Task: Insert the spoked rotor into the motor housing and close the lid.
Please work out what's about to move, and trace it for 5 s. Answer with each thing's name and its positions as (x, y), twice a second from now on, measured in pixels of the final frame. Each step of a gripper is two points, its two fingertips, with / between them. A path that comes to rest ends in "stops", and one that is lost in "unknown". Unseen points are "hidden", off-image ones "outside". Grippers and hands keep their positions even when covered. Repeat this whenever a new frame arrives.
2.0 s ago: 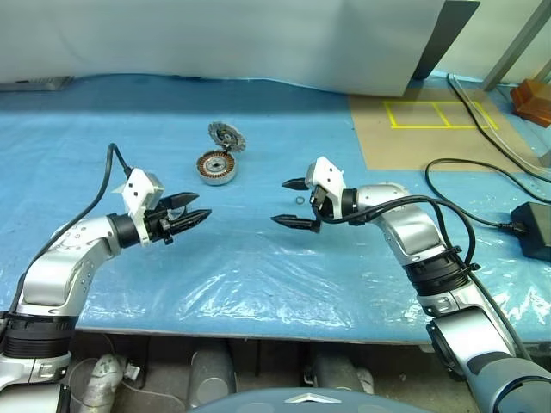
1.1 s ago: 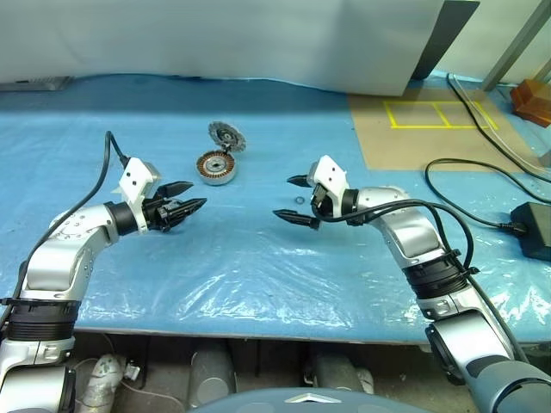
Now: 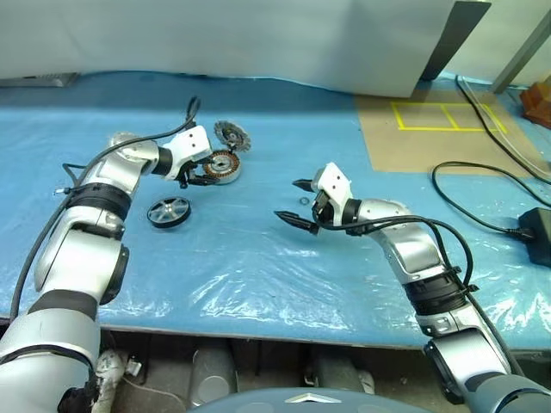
motor housing with copper coils: (221, 166) (228, 165) (227, 165) (228, 167) (233, 177) (241, 195) (254, 214) stops
round grey metal lid: (232, 136) (240, 135) (237, 136) (238, 138) (247, 151) (262, 168) (273, 185) (271, 179) stops
left gripper: (215, 160)/(220, 180) (226, 161)/(224, 179) (229, 163)/(226, 181) (232, 167)/(231, 181) (234, 177)/(233, 192) (239, 194)/(235, 211) (253, 213)/(247, 230) (257, 208)/(259, 222) (226, 202)/(226, 215) (243, 206)/(238, 223) (239, 213)/(237, 229)
right gripper: (292, 183)/(274, 212) (305, 189)/(283, 216) (310, 192)/(288, 218) (315, 190)/(291, 216) (316, 188)/(292, 212) (315, 185)/(291, 208) (309, 187)/(285, 212) (307, 191)/(284, 216) (307, 195)/(286, 220) (308, 197)/(287, 222) (311, 202)/(289, 226)

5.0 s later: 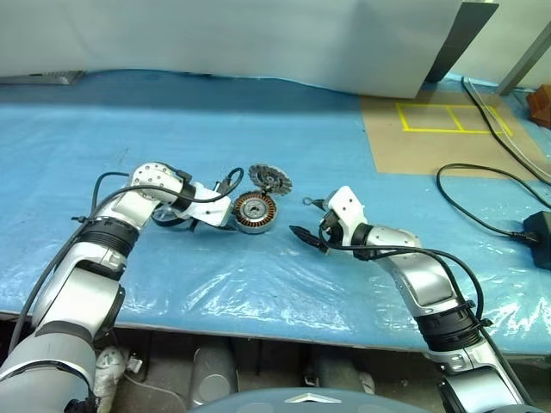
motor housing with copper coils: (256, 213) (249, 202) (249, 203) (257, 221) (251, 223) (256, 221) (256, 221) (252, 221) stops
round grey metal lid: (270, 179) (244, 166) (234, 171) (241, 184) (240, 186) (261, 179) (257, 181) stops
small dark ring washer: (307, 201) (307, 201) (307, 201) (307, 201) (307, 201) (307, 201) (307, 201) (304, 201) (303, 201) (301, 202) (296, 207)
left gripper: (239, 213)/(237, 229) (241, 200)/(237, 218) (242, 203)/(241, 220) (246, 226)/(251, 238) (238, 230)/(242, 242) (249, 231)/(244, 244) (244, 217)/(235, 237) (214, 218)/(220, 232) (209, 210)/(219, 223) (212, 207)/(221, 219) (213, 203)/(222, 216)
right gripper: (311, 202)/(289, 226) (310, 203)/(289, 227) (308, 203)/(286, 228) (305, 203)/(285, 229) (305, 205)/(283, 230) (304, 205)/(282, 231) (300, 206)/(280, 231) (307, 200)/(283, 221) (311, 193)/(290, 208) (305, 196)/(293, 206) (298, 205)/(293, 209)

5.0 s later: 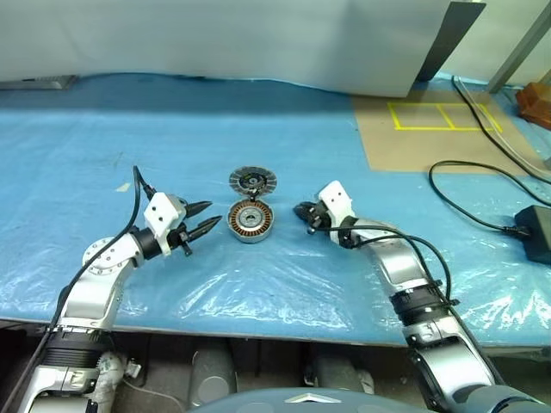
small dark ring washer: (296, 207) (264, 210) (248, 216) stops
left gripper: (213, 203)/(222, 216) (213, 211)/(222, 226) (217, 216)/(227, 231) (224, 215)/(234, 230) (222, 213)/(231, 229) (216, 215)/(226, 230) (215, 215)/(225, 230) (217, 211)/(227, 225) (215, 211)/(226, 225) (196, 197)/(208, 209) (148, 171)/(158, 189)
right gripper: (298, 205)/(293, 209) (265, 206)/(263, 212) (249, 212)/(246, 217) (247, 213)/(245, 218) (249, 211)/(246, 217) (250, 206)/(247, 214) (249, 211)/(246, 216) (246, 213)/(244, 218) (247, 213)/(244, 218) (263, 195)/(260, 199) (282, 212)/(281, 215)

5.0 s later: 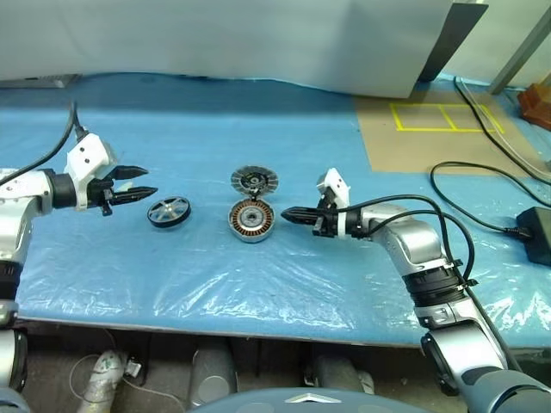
spoked rotor: (169, 212) (170, 211) (173, 210) (173, 210) (172, 210) (170, 213) (175, 211) (184, 215) (231, 209) (244, 213) (250, 211)
left gripper: (148, 171)/(158, 189) (164, 176)/(166, 208) (175, 190)/(174, 222) (174, 186)/(175, 216) (173, 193)/(174, 216) (171, 200)/(169, 224) (173, 201)/(175, 215) (182, 205)/(184, 221) (226, 200)/(231, 217) (238, 203)/(242, 221) (245, 201)/(248, 218)
right gripper: (282, 212)/(281, 215) (288, 218)/(287, 220) (294, 219)/(292, 222) (296, 219)/(294, 222) (295, 221)/(293, 224) (296, 222)/(294, 225) (296, 221)/(294, 225) (297, 220)/(295, 224) (292, 207)/(290, 211) (296, 214)/(294, 218) (298, 215)/(296, 219)

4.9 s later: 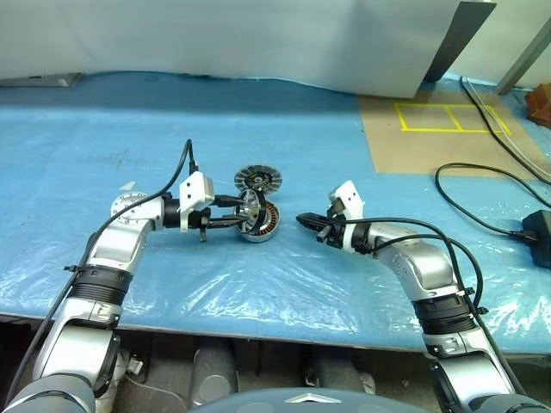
round grey metal lid: (258, 179) (257, 180) (257, 178) (253, 178) (249, 180) (248, 180) (250, 179) (253, 189) (256, 202) (260, 212) (254, 211)
left gripper: (245, 201)/(248, 219) (244, 200)/(247, 217) (245, 203)/(244, 225) (244, 191)/(243, 217) (215, 198)/(224, 218) (201, 192)/(215, 209) (210, 148)/(224, 164) (226, 158)/(234, 176) (244, 182)/(244, 204) (255, 194)/(250, 219) (220, 173)/(225, 199)
right gripper: (298, 215)/(296, 219) (297, 216)/(295, 219) (295, 215)/(293, 218) (293, 217)/(291, 220) (256, 194)/(253, 197) (240, 200)/(237, 204) (260, 204)/(257, 207) (273, 211)/(271, 215) (282, 221)/(280, 223) (289, 226)/(287, 229) (284, 193)/(282, 197)

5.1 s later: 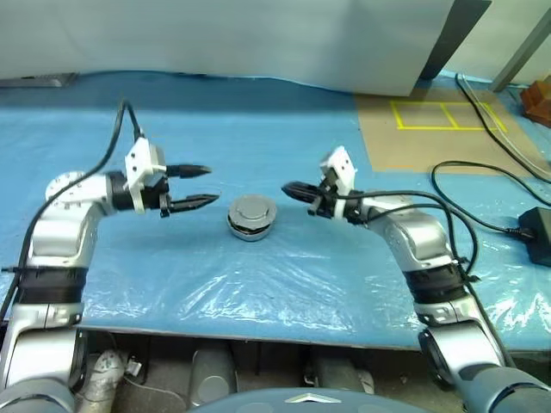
round grey metal lid: (252, 212) (251, 213) (249, 213) (247, 215) (243, 216) (242, 218) (245, 218) stops
left gripper: (212, 170)/(220, 196) (199, 206)/(213, 227) (210, 220)/(223, 242) (208, 225)/(221, 246) (206, 225)/(219, 246) (207, 221)/(220, 242) (218, 207)/(230, 227) (227, 215)/(232, 224) (229, 212)/(233, 217) (228, 207)/(232, 213) (227, 204)/(232, 209)
right gripper: (283, 186)/(282, 189) (253, 188)/(235, 210) (248, 193)/(233, 221) (245, 197)/(236, 223) (241, 198)/(230, 222) (239, 200)/(229, 225) (241, 200)/(231, 224) (244, 200)/(233, 223) (251, 193)/(238, 216) (261, 181)/(245, 204) (281, 179)/(262, 197)

